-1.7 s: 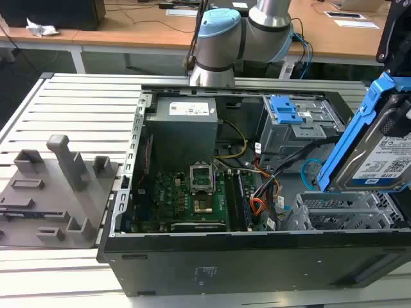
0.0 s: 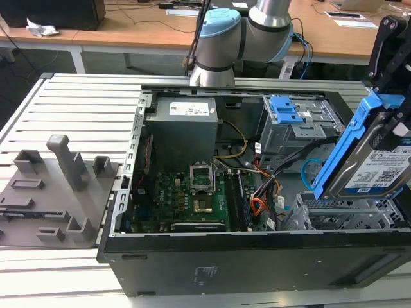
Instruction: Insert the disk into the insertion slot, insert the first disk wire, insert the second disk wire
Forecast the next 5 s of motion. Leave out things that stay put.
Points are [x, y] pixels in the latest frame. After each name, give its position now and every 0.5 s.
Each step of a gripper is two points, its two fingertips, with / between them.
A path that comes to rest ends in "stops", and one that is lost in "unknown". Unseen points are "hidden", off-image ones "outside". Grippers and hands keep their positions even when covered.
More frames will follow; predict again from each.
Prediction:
hard disk in blue caddy: [377, 151] [372, 155] [367, 159] [363, 160] [359, 164] [355, 169] [351, 173] [346, 185] [340, 196] [335, 207] [331, 214]
gripper: [367, 127]/[380, 144] [363, 133]/[375, 150] [359, 138]/[371, 155] [355, 136]/[366, 152] [352, 140]/[362, 156] [349, 145]/[359, 161] [346, 150]/[355, 165] [341, 156]/[350, 172] [338, 161]/[347, 176] stops

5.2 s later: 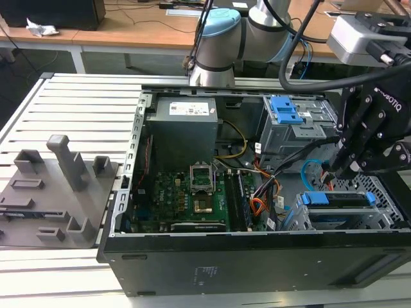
gripper: [339, 163]/[346, 175] [342, 169]/[342, 169] [343, 169]/[344, 169] [349, 171]/[350, 172] [345, 177]/[345, 178] [342, 182]/[342, 183] [341, 184]/[341, 185] [341, 184]/[341, 185] [341, 184]/[341, 185] [344, 184]/[344, 185] [357, 184]/[357, 184]

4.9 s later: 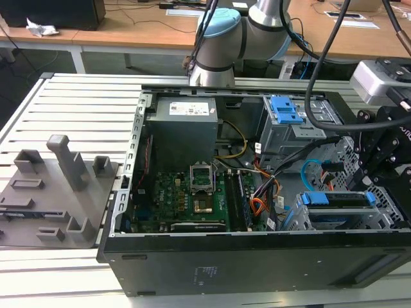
gripper: [355, 184]/[356, 184] [357, 184]/[357, 184] [358, 182]/[359, 182] [361, 179]/[361, 179] [364, 175]/[364, 175] [366, 172]/[366, 173] [368, 170]/[368, 171] [368, 170]/[368, 170] [365, 164]/[372, 176] [360, 157]/[367, 168] [357, 152]/[364, 162]

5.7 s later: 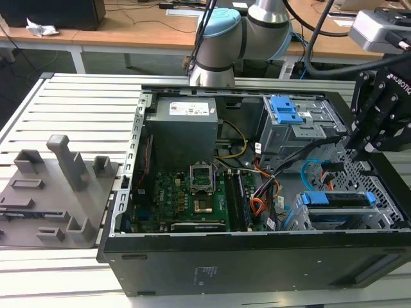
gripper: [352, 146]/[358, 156] [349, 149]/[356, 159] [345, 155]/[351, 165] [339, 154]/[345, 163] [335, 154]/[341, 164] [334, 158]/[339, 167] [336, 161]/[338, 164] [343, 161]/[344, 164] [345, 163]/[346, 166] [347, 168]/[349, 171] [349, 171]/[351, 175]

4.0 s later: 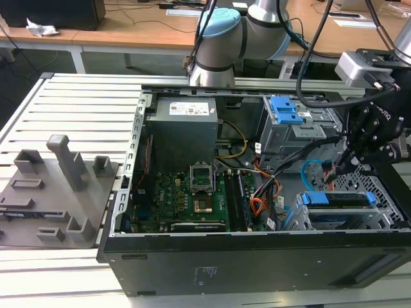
multicolored disk power wire with black connector: [330, 178] [332, 179] [334, 179] [335, 180] [338, 182] [339, 182] [339, 183] stops
gripper: [345, 163]/[346, 166] [347, 168]/[349, 171] [349, 171]/[351, 175] [351, 175]/[353, 178] [353, 177]/[355, 181] [354, 180]/[356, 183] [355, 182]/[357, 185] [356, 184]/[358, 187] [357, 186]/[359, 190] [357, 187]/[359, 191] [354, 184]/[356, 187]

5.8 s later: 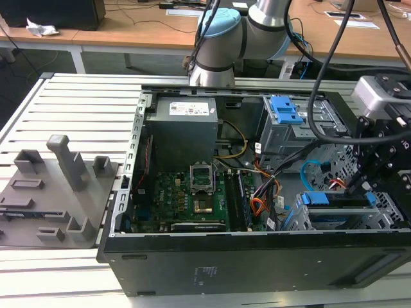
gripper: [355, 184]/[357, 188] [355, 185]/[357, 189] [355, 187]/[357, 190] [355, 187]/[357, 190] [355, 186]/[358, 192] [359, 179]/[363, 187] [366, 170]/[371, 178] [369, 173]/[369, 174] [366, 176]/[367, 176] [354, 178]/[354, 179] [350, 179]/[351, 179]

